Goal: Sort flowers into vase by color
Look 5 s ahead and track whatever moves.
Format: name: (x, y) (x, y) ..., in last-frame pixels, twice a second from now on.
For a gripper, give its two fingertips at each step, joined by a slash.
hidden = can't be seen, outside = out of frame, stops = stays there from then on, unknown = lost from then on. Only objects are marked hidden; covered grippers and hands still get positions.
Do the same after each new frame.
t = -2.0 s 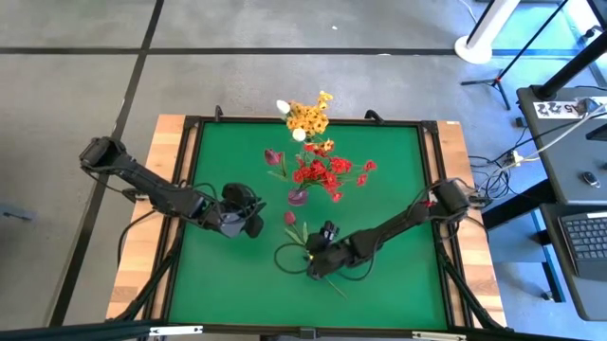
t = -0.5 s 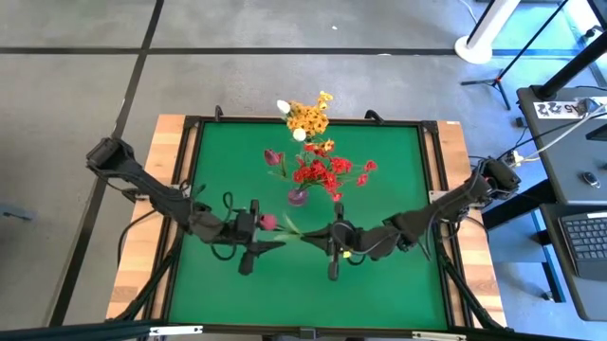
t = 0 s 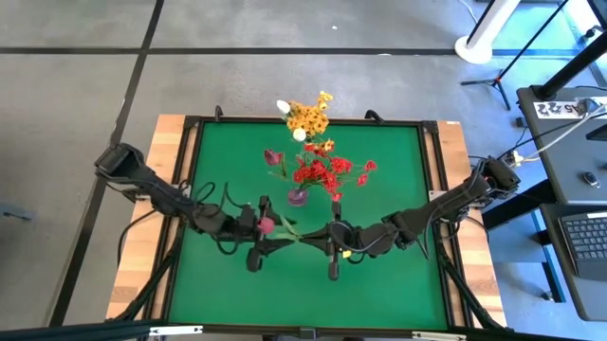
pink-red tulip with green leaves: (294, 236) (297, 237) (298, 236) (287, 225) (276, 215) (276, 199) (281, 179) (287, 173) (294, 178) (287, 180) (272, 182)
dark magenta tulip with green leaves: (280, 169) (280, 169) (280, 169) (280, 169) (280, 169) (280, 169) (280, 169) (282, 168) (284, 167) (282, 169) (269, 175)
robot's left gripper: (294, 224)/(292, 241) (307, 231)/(306, 246) (305, 235)/(304, 244) (303, 232)/(303, 233) (288, 222)/(288, 223) (274, 191)/(274, 191) (280, 178)/(280, 178) (284, 175)/(284, 175) (291, 181)/(292, 182) (287, 180)/(292, 191) (268, 179)/(274, 195)
robot's right gripper: (300, 238)/(300, 238) (301, 236)/(301, 236) (303, 236)/(303, 236) (304, 236)/(304, 235) (320, 227)/(323, 214) (337, 214)/(344, 200) (340, 214)/(346, 201) (340, 213)/(347, 199) (340, 213)/(347, 199) (340, 213)/(348, 199) (344, 209)/(351, 195)

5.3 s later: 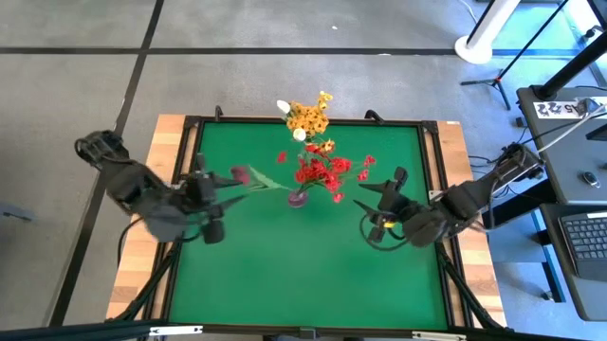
robot's left gripper: (244, 183)/(247, 195) (225, 185)/(225, 185) (229, 170)/(229, 170) (227, 173)/(227, 173) (233, 184)/(233, 184) (238, 193)/(238, 193) stops
robot's right gripper: (353, 201)/(360, 187) (373, 193)/(373, 193) (401, 165)/(401, 165) (397, 173)/(397, 173) (388, 181)/(388, 181) stops

